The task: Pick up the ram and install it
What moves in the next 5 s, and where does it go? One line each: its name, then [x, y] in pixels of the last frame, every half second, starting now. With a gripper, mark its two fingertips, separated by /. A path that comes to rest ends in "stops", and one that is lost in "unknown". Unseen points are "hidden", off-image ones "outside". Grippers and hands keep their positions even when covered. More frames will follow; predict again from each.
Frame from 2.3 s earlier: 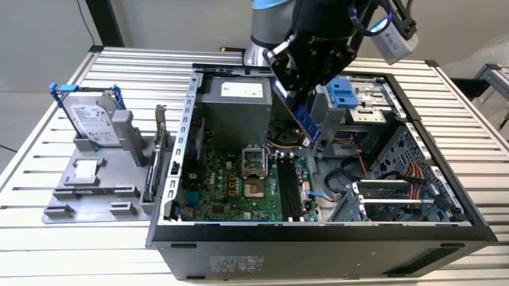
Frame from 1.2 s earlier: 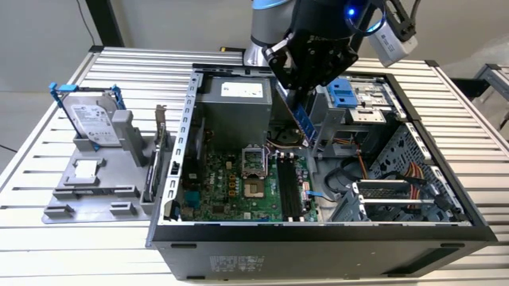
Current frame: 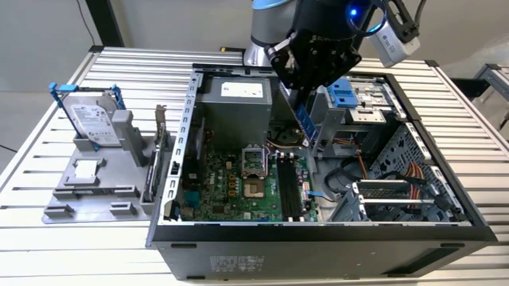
blue RAM stick: [297, 110] [299, 110] [300, 111] [301, 111] [302, 111] [303, 112] [304, 113] stops
gripper: [296, 105]/[296, 105] [298, 105]/[298, 105] [299, 105]/[299, 105] [300, 105]/[300, 105] [301, 106]/[301, 106] [302, 108]/[302, 108] [302, 109]/[302, 109] stops

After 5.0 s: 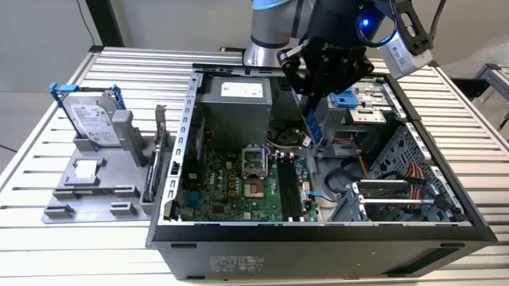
blue RAM stick: [307, 114] [310, 115] [312, 115] [314, 116] [315, 116] [315, 116] [317, 117] stops
gripper: [306, 110]/[306, 110] [308, 111]/[308, 111] [311, 112]/[311, 112] [313, 112]/[313, 112] [314, 112]/[314, 112] [314, 113]/[314, 113] [315, 114]/[315, 114] stops

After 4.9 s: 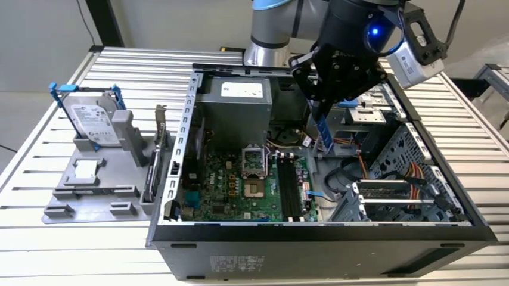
blue RAM stick: [319, 119] [318, 120] [318, 122] [318, 123] [317, 124] [317, 125] [316, 126] [316, 127] stops
gripper: [318, 116]/[318, 116] [318, 117]/[318, 117] [317, 119]/[317, 119] [317, 120]/[317, 120] [316, 122]/[316, 122] [316, 123]/[316, 123] [316, 125]/[316, 125] stops

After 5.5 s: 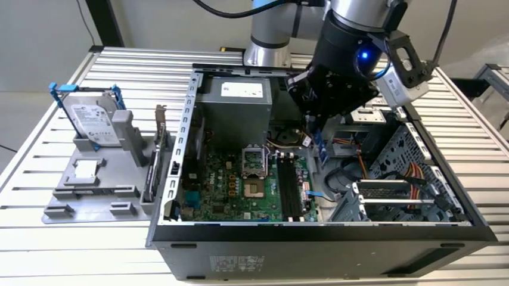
blue RAM stick: [315, 132] [315, 133] [315, 134] [315, 135] [314, 136] [314, 138] [314, 139] [313, 140] [313, 142] stops
gripper: [314, 129]/[314, 129] [314, 130]/[314, 130] [314, 131]/[314, 131] [313, 133]/[313, 133] [313, 134]/[313, 134] [313, 135]/[313, 135] [312, 136]/[312, 136] [312, 137]/[312, 137] stops

